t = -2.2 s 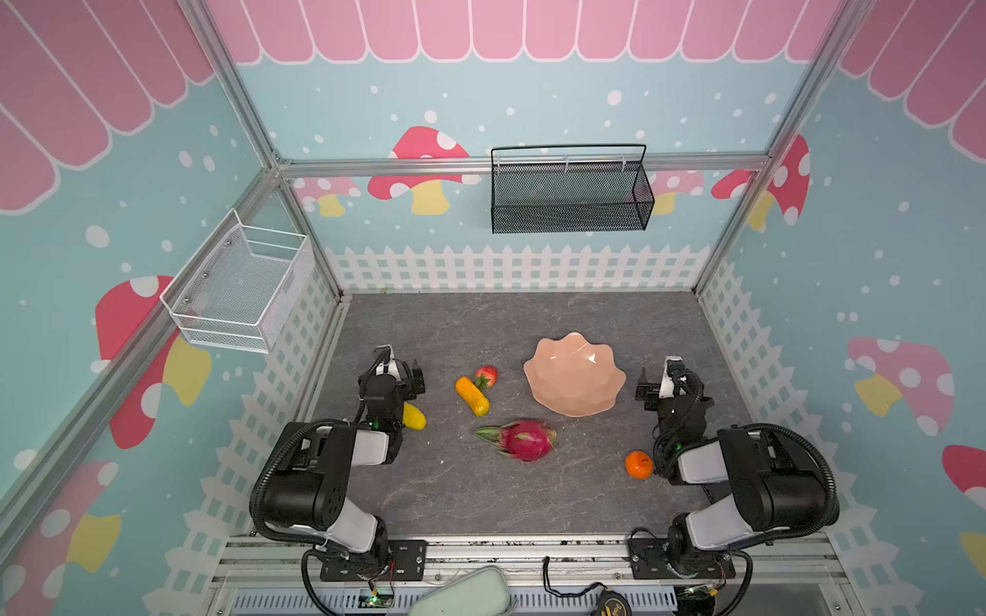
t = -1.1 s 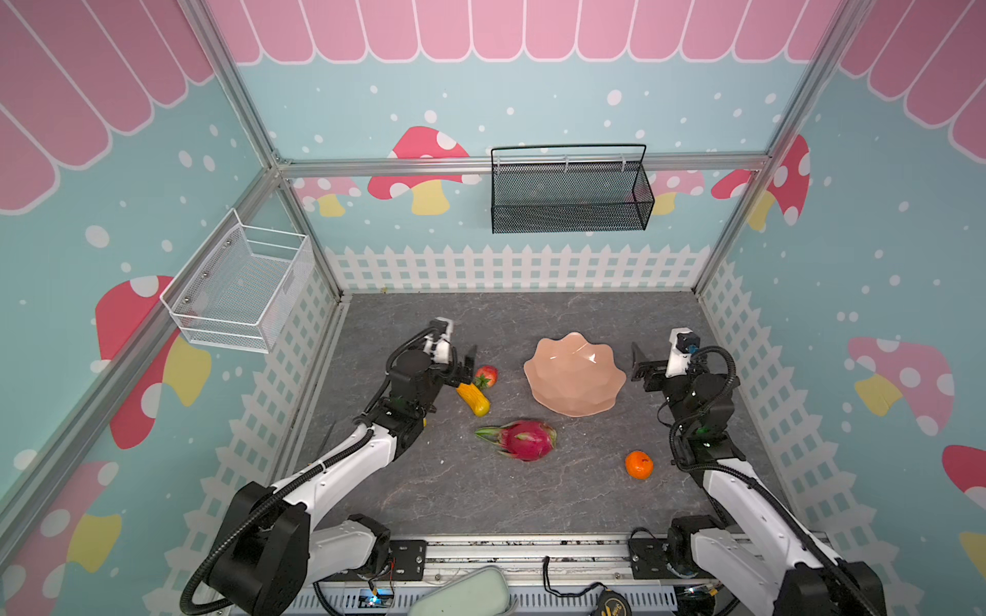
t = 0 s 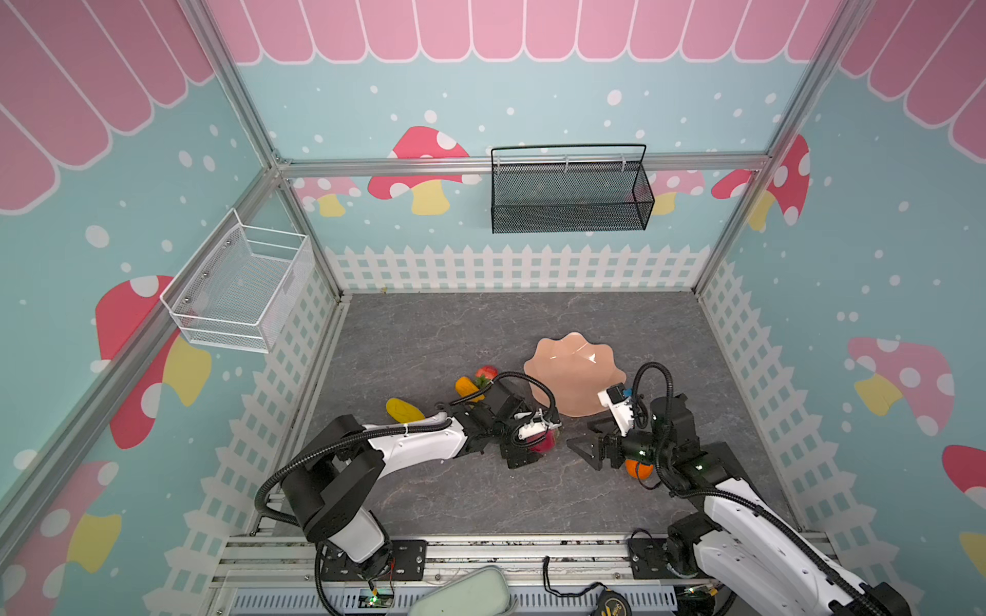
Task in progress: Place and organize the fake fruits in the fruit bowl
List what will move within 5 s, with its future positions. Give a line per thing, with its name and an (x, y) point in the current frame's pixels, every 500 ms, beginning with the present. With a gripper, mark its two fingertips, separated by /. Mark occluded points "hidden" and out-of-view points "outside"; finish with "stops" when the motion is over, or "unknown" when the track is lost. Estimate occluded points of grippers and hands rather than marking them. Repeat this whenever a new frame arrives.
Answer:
pink dragon fruit: (525, 439) (538, 427) (558, 394) (578, 374) stops
robot's left gripper: (532, 416)/(540, 456) (529, 420)/(535, 452) (554, 373)/(567, 403) (580, 351)/(596, 375) (582, 357)/(598, 379) (582, 351)/(603, 380) (523, 316)/(557, 334) (462, 389)/(493, 387) (464, 400)/(490, 396) (458, 417)/(471, 415) (522, 361)/(535, 366)
robot's right gripper: (568, 442)/(586, 430) (568, 441)/(586, 428) (580, 393)/(604, 386) (602, 383)/(627, 384) (604, 384)/(629, 386) (603, 387)/(629, 388) (587, 395)/(610, 390) (539, 405)/(556, 388) (539, 407)/(556, 388) (539, 408)/(556, 390) (567, 382)/(586, 377)

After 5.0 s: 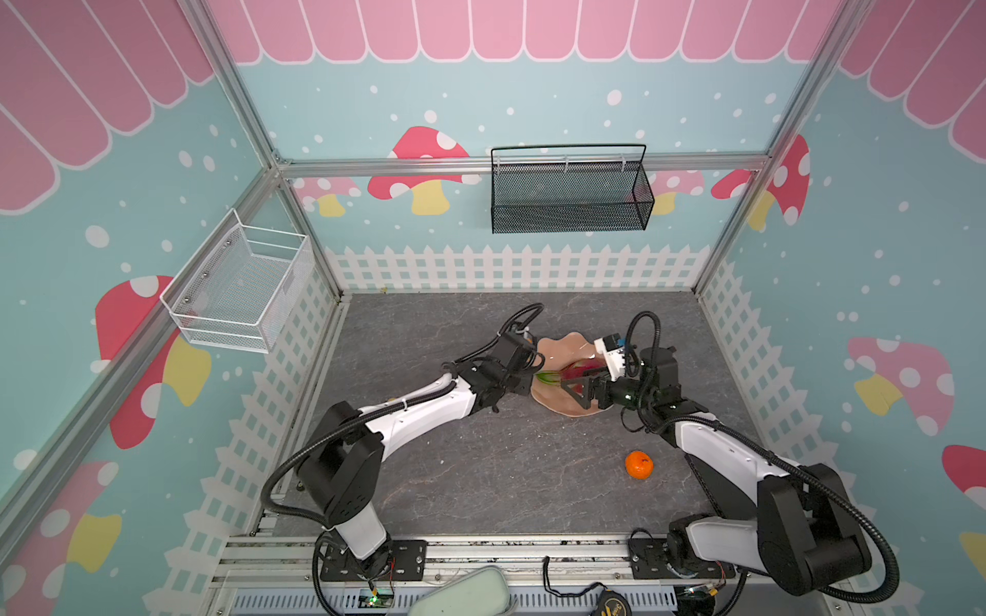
yellow mango: hidden (407, 413) hidden hidden hidden (407, 413) (411, 412) (451, 397) (547, 357) (586, 380) (583, 395)
robot's left gripper: (515, 366)/(528, 370) (561, 346)/(570, 355) (559, 345)/(568, 353) (557, 345)/(569, 356) (545, 341)/(561, 355) (418, 400)/(442, 392) (393, 422)/(414, 408) (442, 384)/(456, 381) (558, 368)/(566, 379) (583, 379)/(586, 393) (579, 387)/(583, 405)
robot's right gripper: (563, 383)/(582, 377) (579, 386)/(598, 384) (580, 388)/(599, 386) (580, 388)/(599, 386) (579, 390)/(598, 385) (533, 417)/(547, 392) (514, 435)/(522, 404) (540, 409)/(558, 390) (577, 418)/(595, 414) (585, 416)/(604, 416) (585, 417)/(605, 418)

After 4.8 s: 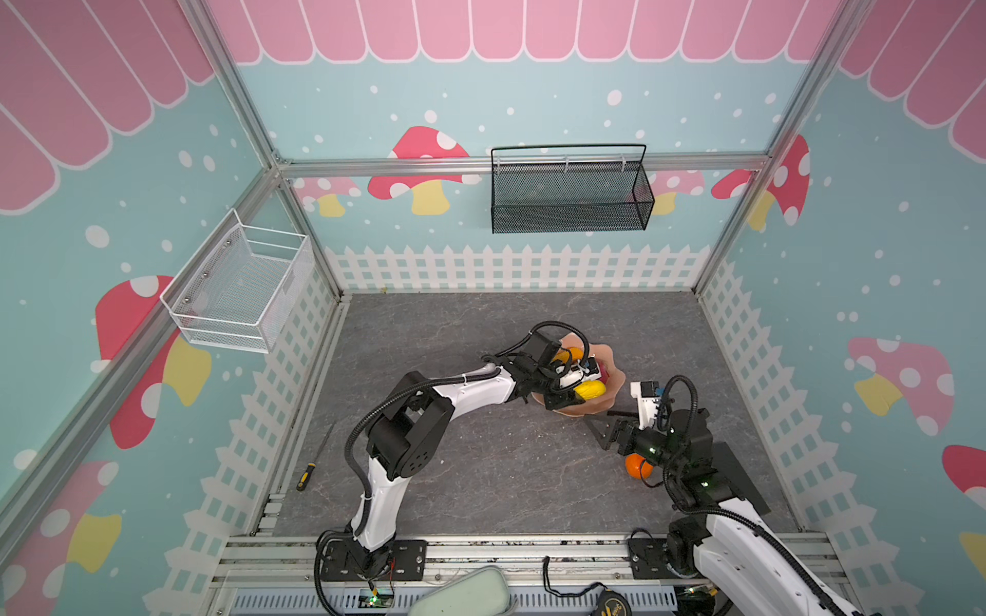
red strawberry: hidden hidden hidden (491, 376) hidden hidden (553, 371) stops
robot's left gripper: (580, 386)/(583, 401) (579, 385)/(583, 406) (531, 344)/(549, 362) (483, 363)/(504, 370) (483, 372)/(500, 377) (500, 362)/(514, 369) (538, 367)/(550, 378) (543, 370)/(554, 382) (540, 367)/(554, 383) (543, 364)/(558, 383) (557, 402)/(571, 441)
robot's right gripper: (585, 417)/(605, 417) (584, 418)/(605, 419) (573, 398)/(596, 394) (539, 407)/(560, 396) (539, 407)/(560, 396) (545, 414)/(567, 403) (561, 406)/(584, 400) (566, 405)/(589, 401) (566, 405)/(589, 402) (587, 405)/(617, 413) (615, 440)/(649, 460)

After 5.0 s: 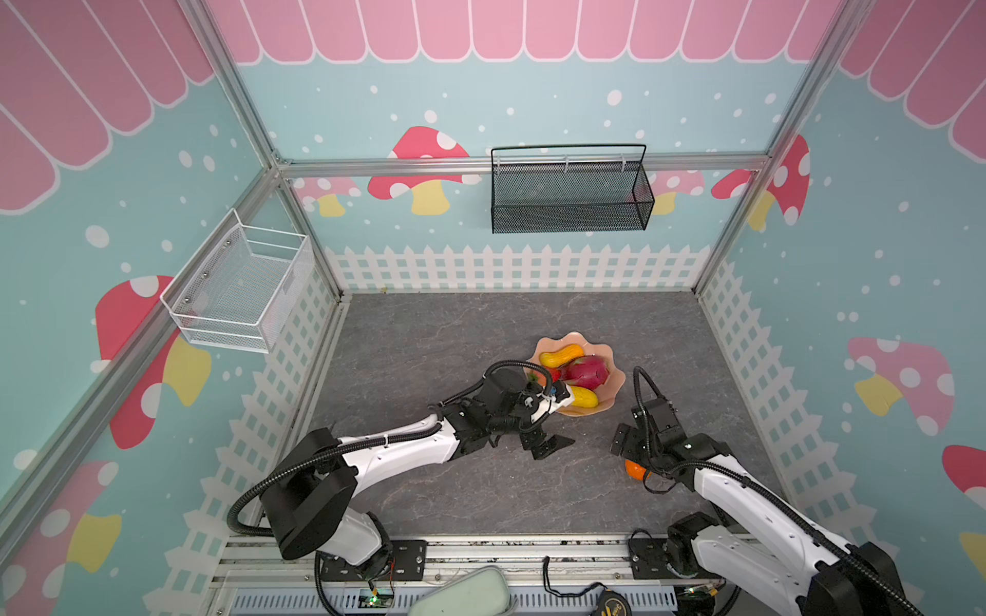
round orange: (638, 464) (635, 468) hidden hidden hidden (562, 362) stops
robot's left gripper: (557, 402)/(571, 441) (554, 397)/(568, 438) (515, 361)/(542, 390) (507, 354)/(538, 377) (498, 358)/(530, 379) (496, 362)/(528, 383) (479, 350)/(513, 369) (385, 357)/(424, 355) (381, 371)/(420, 369) stops
robot's right gripper: (615, 440)/(649, 459) (623, 459)/(646, 473) (608, 399)/(628, 406) (556, 339)/(574, 339) (543, 353)/(560, 352) (546, 361)/(570, 359) (548, 348)/(581, 344) (661, 337)/(699, 349) (642, 369)/(679, 373) stops

